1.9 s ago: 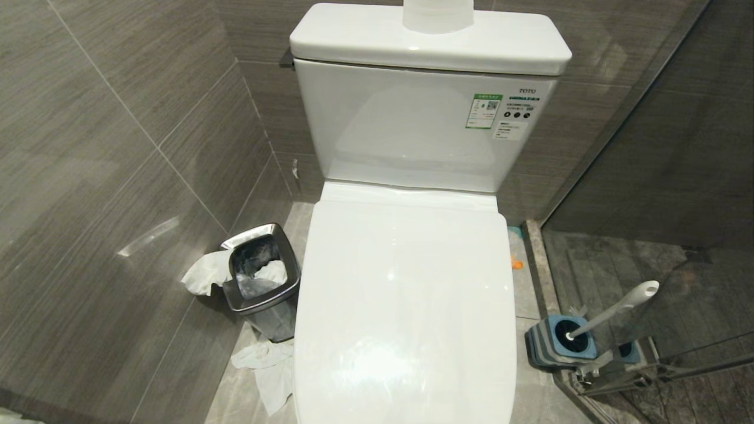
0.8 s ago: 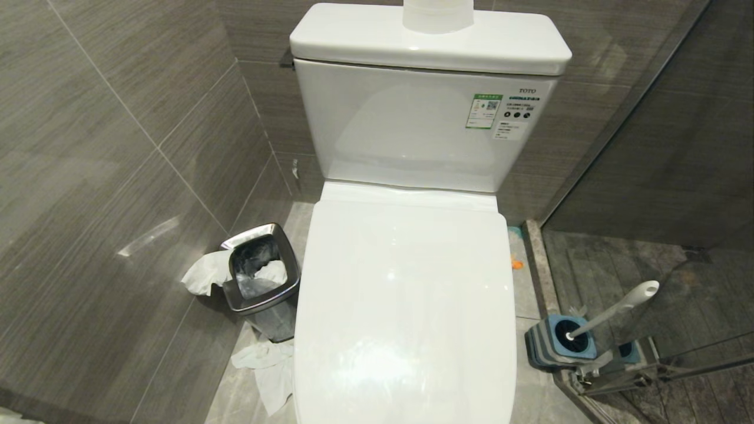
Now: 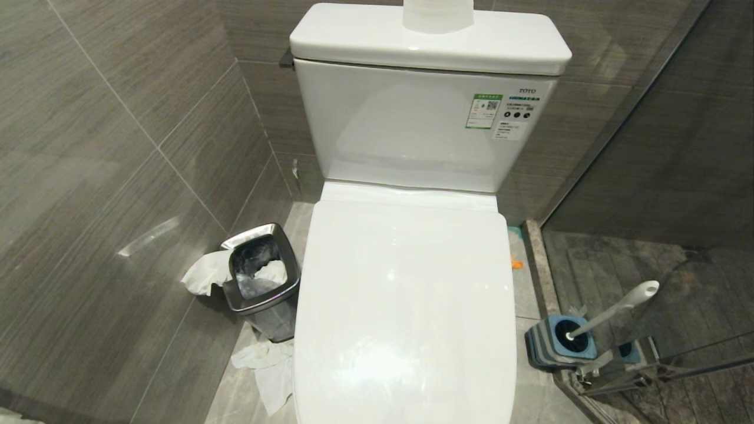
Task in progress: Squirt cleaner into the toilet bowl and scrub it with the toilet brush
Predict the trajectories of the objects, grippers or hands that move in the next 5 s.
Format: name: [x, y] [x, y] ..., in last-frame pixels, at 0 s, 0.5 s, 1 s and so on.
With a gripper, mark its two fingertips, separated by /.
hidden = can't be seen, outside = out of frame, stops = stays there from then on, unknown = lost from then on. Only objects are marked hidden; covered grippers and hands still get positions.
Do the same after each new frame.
robot's left gripper: outside outside [55, 231]/[57, 232] [199, 217]/[200, 218] [241, 253]/[242, 253] [277, 288]/[278, 288] [292, 297]/[293, 297] [282, 311]/[283, 311] [277, 318]/[277, 318] [278, 335]/[278, 335] [277, 343]/[287, 343]

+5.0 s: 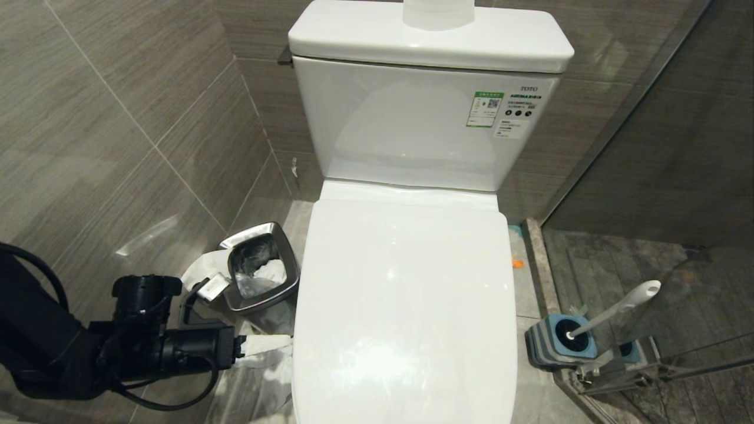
white toilet lid and seat: [405, 332] [405, 332] [405, 332] [406, 332] [406, 332] [411, 331] [419, 323] [430, 288] [436, 238] [438, 184] [438, 148]
robot's left gripper: [277, 343]/[287, 343] [282, 356]/[297, 356] [289, 370]/[307, 373] [302, 381]/[319, 390] [303, 405]/[321, 420] [314, 402]/[322, 415] [319, 335]/[309, 313] [326, 267]/[305, 217] [332, 239]/[301, 171] [334, 192]/[280, 79] [339, 163]/[274, 20]

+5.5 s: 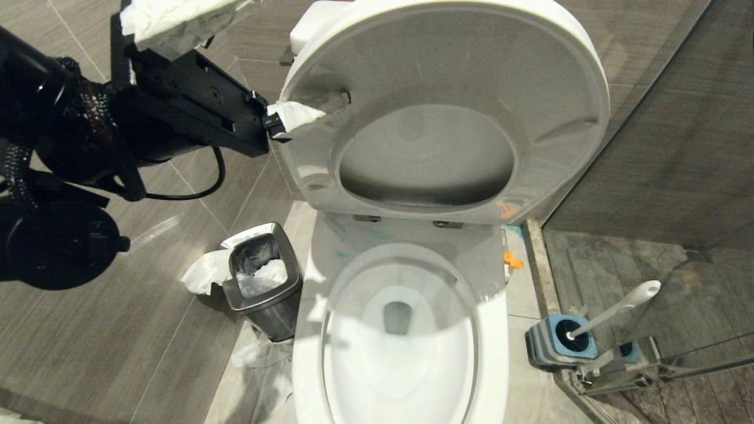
white toilet lid and seat: [438, 111] [434, 98] [430, 87] stops
robot's left gripper: [349, 99]/outside [351, 77]/[335, 60] [359, 61]/[362, 70] [363, 80]/[369, 94] [341, 41]/[334, 20] [298, 15]/outside [293, 40]/outside outside outside outside outside

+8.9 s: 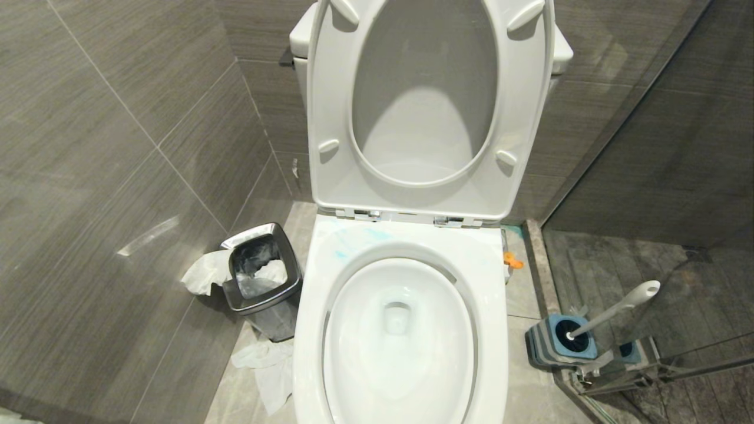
white toilet lid and seat: [426, 90] [429, 84] [431, 79] [436, 68] [450, 47] [461, 30] [470, 17] [474, 12] stops
cleaner bottle with orange nozzle: [505, 269] [507, 266] [508, 264] [511, 258] [523, 245] [540, 233] [553, 224] stops
robot's right gripper: outside outside outside [751, 332]/[752, 332] [718, 350]/[719, 351] [700, 377]/[701, 377] [697, 395]/[698, 395] [673, 372]/[674, 372] [612, 334]/[613, 335] [590, 307]/[591, 307] [586, 279]/[587, 279]

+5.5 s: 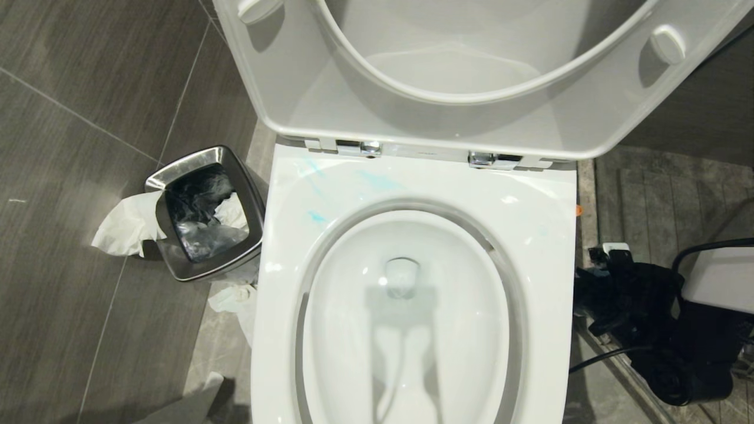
cleaner bottle with orange nozzle: [558, 221] [558, 221] [558, 221] [559, 220] [560, 219] [562, 217] [563, 214] [562, 210] [560, 207] stops
robot's right gripper: [557, 273]/[576, 274] [535, 261]/[571, 258] [518, 238]/[558, 234] [510, 228]/[552, 223] [505, 226]/[546, 218] [505, 219]/[547, 210] [503, 214]/[545, 206] [502, 206]/[544, 198] [499, 203]/[541, 194] [504, 199]/[535, 193] [512, 198]/[533, 194]

